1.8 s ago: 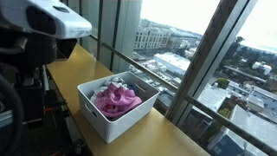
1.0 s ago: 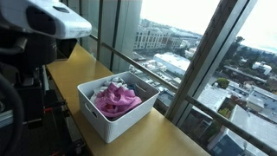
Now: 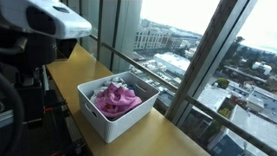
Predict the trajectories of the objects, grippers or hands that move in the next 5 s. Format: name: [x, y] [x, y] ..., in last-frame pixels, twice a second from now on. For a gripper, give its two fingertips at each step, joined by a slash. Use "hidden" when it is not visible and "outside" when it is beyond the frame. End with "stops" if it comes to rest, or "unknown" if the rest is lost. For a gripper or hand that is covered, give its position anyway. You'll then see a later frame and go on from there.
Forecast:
gripper: [36, 126]/[36, 98] [36, 126]/[36, 98] [36, 126]/[36, 98] [36, 126]/[36, 98] [36, 126]/[36, 98] [36, 126]/[36, 98] [42, 121]/[39, 95] [88, 80]/[76, 69] [118, 68]/[104, 62] [122, 73]/[110, 68] [117, 84]/[106, 79]

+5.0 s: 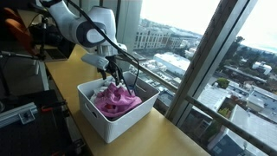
bright pink garment: [117, 101] [117, 102] [117, 102] [115, 86] [103, 54] [81, 36] [83, 55] [89, 77] [85, 84] stops
white cloth: [106, 91] [105, 93] [106, 93] [112, 77] [98, 39] [79, 19] [80, 41] [87, 63] [78, 80] [77, 82] [77, 82]
gripper: [117, 84]/[106, 79] [113, 94]/[104, 90] [113, 92]/[111, 91] [118, 70]/[117, 69] [110, 26]/[109, 25] [79, 6]/[78, 6] [82, 33]/[81, 33] [92, 56]/[91, 56] [92, 60]/[88, 58] [124, 53]/[113, 49] [137, 79]/[125, 73]

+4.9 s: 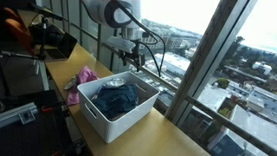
dark blue garment: [116, 101] [115, 103] [114, 103] [113, 99] [109, 85] [101, 62] [87, 49] [78, 58] [80, 72] [81, 79] [82, 80]
purple checked cloth: [116, 94] [116, 95] [116, 97] [118, 95] [119, 88] [113, 78] [106, 72] [103, 75] [105, 81] [107, 84] [108, 85]
gripper: [138, 71]/[125, 66] [132, 96]/[121, 89] [127, 107]/[119, 101] [125, 100]/[120, 97] [125, 81]/[121, 79] [121, 54]/[117, 52] [100, 37]/[96, 36] [90, 49]/[86, 47] [93, 64]/[89, 62] [92, 73]/[88, 71] [98, 69]/[90, 65]

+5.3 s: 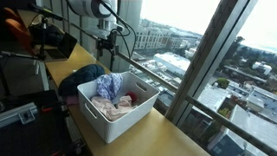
pale pink printed shirt: [114, 109] [114, 109] [114, 109] [114, 109] [114, 107] [115, 105] [115, 100] [108, 73] [90, 47] [66, 28] [73, 42]
gripper: [113, 61]/[102, 57] [133, 69]/[121, 64] [129, 88]/[119, 82] [123, 106]/[113, 99] [117, 112]/[111, 107] [118, 103]/[117, 102] [118, 83]/[117, 83] [111, 46]/[109, 46] [87, 11]/[86, 11] outside [75, 12]/[74, 11]

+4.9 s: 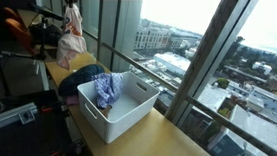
pale pink printed shirt: [71, 39] [90, 56] [90, 69] [89, 72] stops
gripper: [72, 8]/[70, 8] [92, 34]/[91, 33] [91, 58]/[90, 58] [89, 66]/[85, 64] [106, 62]/[98, 57] [117, 65]/[108, 58] [117, 83]/[108, 75] [115, 93]/[107, 85] [113, 101]/[108, 94] [112, 101]/[111, 99] [104, 98]/[103, 96]

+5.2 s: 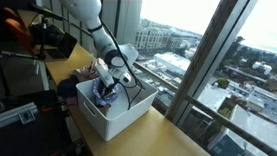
dark blue garment: [80, 84] [80, 84] [80, 84] [80, 84] [80, 84] [80, 84] [79, 84] [77, 84] [75, 84] stops
purple checked cloth: [106, 91] [104, 90] [102, 91] [102, 92] [103, 89] [102, 76] [98, 59] [90, 61] [82, 64] [82, 67] [82, 70]
pale pink printed shirt: [90, 71] [90, 71] [90, 71] [90, 71] [89, 73] [88, 73] [86, 68] [80, 69] [74, 71] stops
brown plush toy: [102, 110] [100, 108] [100, 108] [100, 108] [97, 103] [96, 86] [96, 50] [85, 50] [73, 55] [74, 62] [78, 69]
gripper: [102, 99]/[99, 94] [102, 102]/[96, 92] [100, 104]/[93, 94] [95, 104]/[92, 99] [94, 96]/[93, 94] [95, 71]/[93, 69] [95, 33]/[93, 32] [77, 6]/[75, 5] [70, 36]/[68, 35] [83, 51]/[81, 50] [82, 56]/[80, 55]

